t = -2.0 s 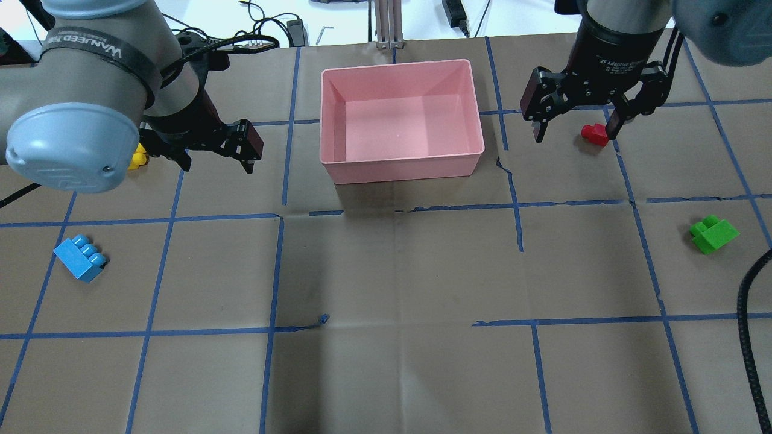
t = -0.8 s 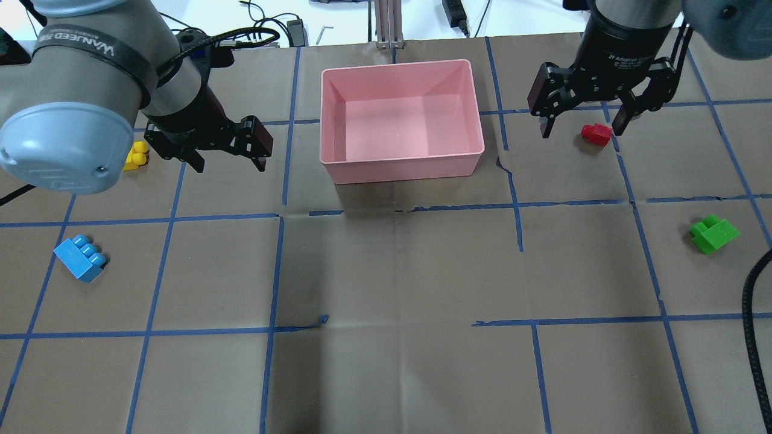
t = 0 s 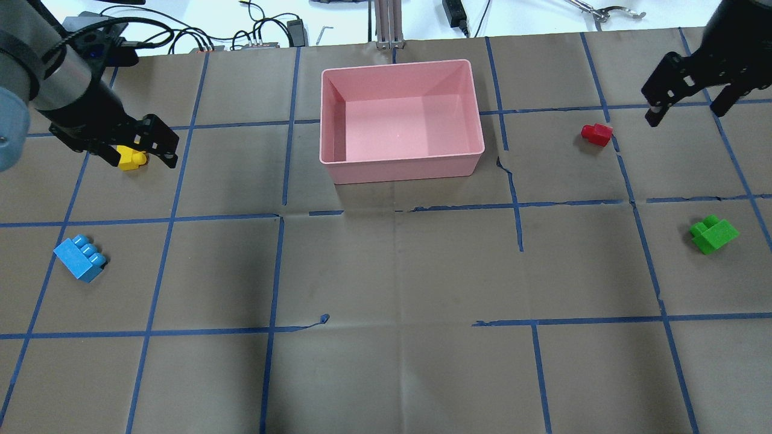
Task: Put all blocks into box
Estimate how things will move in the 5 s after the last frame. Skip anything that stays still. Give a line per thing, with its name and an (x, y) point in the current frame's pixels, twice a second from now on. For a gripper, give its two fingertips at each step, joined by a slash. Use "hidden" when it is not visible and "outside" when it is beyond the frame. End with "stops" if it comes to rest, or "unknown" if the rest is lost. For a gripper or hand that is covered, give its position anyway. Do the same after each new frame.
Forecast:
blue block: (81, 258) (81, 258) (81, 258) (81, 258) (81, 258) (81, 258) (81, 258) (109, 233) (160, 187) (253, 121) (335, 95)
green block: (713, 234) (713, 234) (713, 234) (713, 234) (713, 234) (713, 234) (713, 234) (713, 234) (713, 234) (716, 213) (732, 162)
robot's left gripper: (123, 162)/(174, 163) (46, 191)/(93, 184) (31, 221)/(68, 193) (54, 243)/(86, 213) (54, 261)/(89, 231) (54, 263)/(88, 235) (60, 256)/(85, 236) (70, 249)/(94, 230) (137, 190)/(156, 167) (224, 123)/(234, 96) (309, 107)/(313, 81)
robot's right gripper: (653, 123)/(714, 114) outside outside (761, 235)/outside (729, 251)/(766, 234) (712, 247)/(748, 231) (706, 238)/(741, 222) (696, 238)/(731, 222) (696, 238)/(729, 222) (697, 225)/(722, 212) (713, 166)/(741, 152)

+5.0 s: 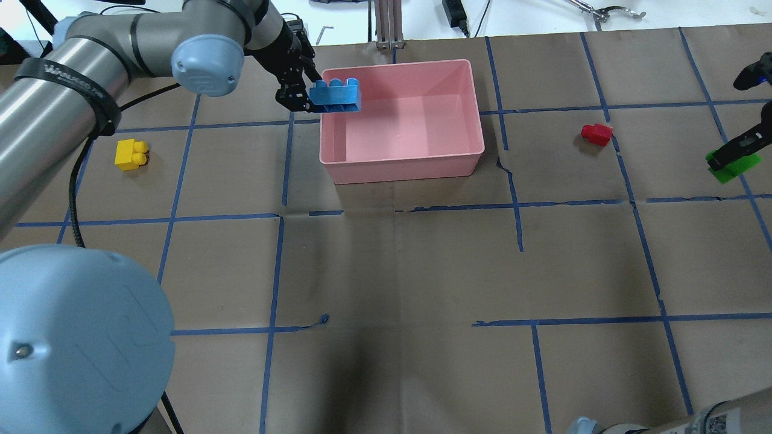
blue block: (335, 95) (363, 112) (370, 147) stops
green block: (732, 162) (710, 105) (608, 93) (544, 94) (480, 95) (431, 106) (415, 129) (409, 130) stops
robot's left gripper: (309, 107)/(313, 81) (340, 123)/(343, 99) (347, 136)/(351, 104) (318, 121)/(327, 82) (224, 135)/(251, 102) (126, 159)/(165, 140) (84, 162)/(124, 154) (87, 156)/(126, 152) (97, 148)/(133, 142) (105, 150)/(140, 144) (112, 155)/(147, 148)
robot's right gripper: (713, 166)/(741, 152) (683, 105)/(718, 98) (585, 90)/(622, 89) (536, 92)/(572, 92) (463, 79)/(497, 82) (414, 99)/(445, 102) (407, 101)/(449, 105) (438, 76)/(482, 81) (546, 51)/(595, 53) (601, 73)/(646, 68) (600, 96)/(628, 77)

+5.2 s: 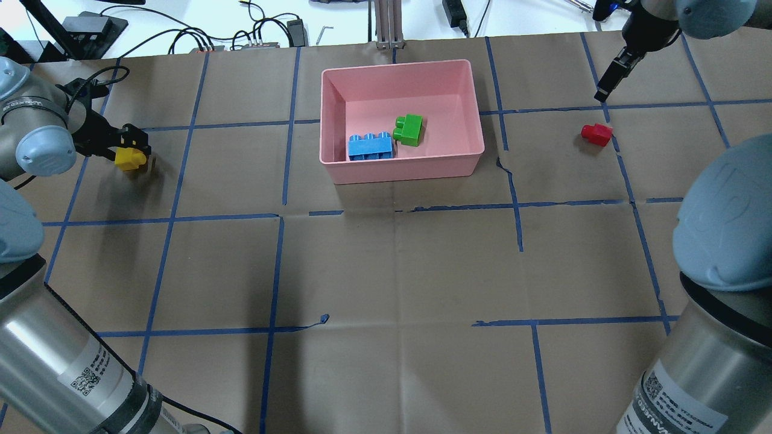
yellow block: (130, 157) (129, 159) (148, 145) (179, 119) (291, 94) (372, 84) (394, 90) (404, 102) (414, 105) stops
red block: (596, 135) (596, 135) (596, 135) (596, 135) (597, 133) (602, 121) (613, 82) (599, 65) (546, 71) (464, 86) (461, 92)
robot's left gripper: (115, 156)/(149, 150) (121, 164)/(146, 160) (115, 166)/(141, 160) (173, 133)/(198, 118) (287, 107)/(298, 82) (365, 95)/(369, 70) (389, 95)/(391, 70) (382, 94)/(386, 54) (304, 95)/(323, 59) (223, 114)/(263, 96) (193, 137)/(242, 134)
robot's right gripper: (599, 100)/(621, 77) (591, 118)/(604, 90) (581, 145)/(593, 116) (584, 147)/(596, 118) (594, 140)/(599, 127) (598, 127)/(603, 115) (610, 83)/(619, 73) (587, 66)/(602, 62) (536, 69)/(554, 67) (455, 87)/(472, 87) (417, 112)/(436, 112)

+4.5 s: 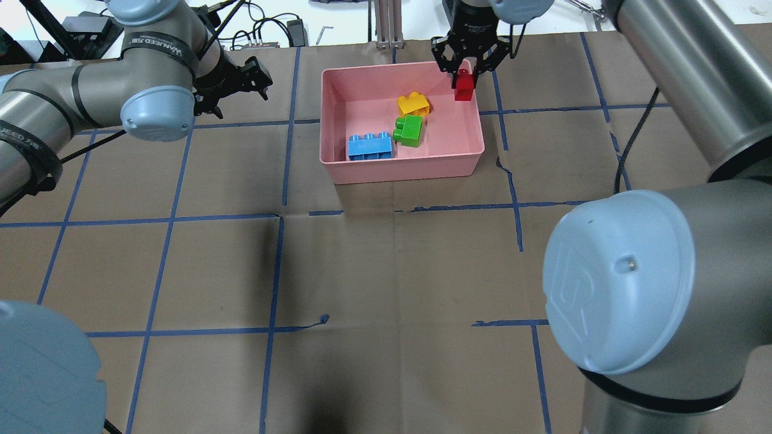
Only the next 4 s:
red block: (464, 86) (461, 92) (457, 98) (454, 104) (453, 128) (452, 152) stops
robot's left gripper: (223, 114)/(263, 96) (193, 137)/(242, 134) (194, 150)/(249, 154) (201, 157)/(260, 163) (214, 155)/(274, 154) (206, 153)/(269, 150) (206, 156)/(270, 149) (210, 150)/(273, 141) (205, 146)/(269, 137)
robot's right gripper: (455, 87)/(472, 87) (417, 112)/(436, 112) (408, 105)/(451, 106) (417, 106)/(461, 107) (409, 112)/(453, 116) (419, 76)/(463, 77) (445, 42)/(493, 40) (499, 54)/(553, 47) (522, 113)/(583, 104)

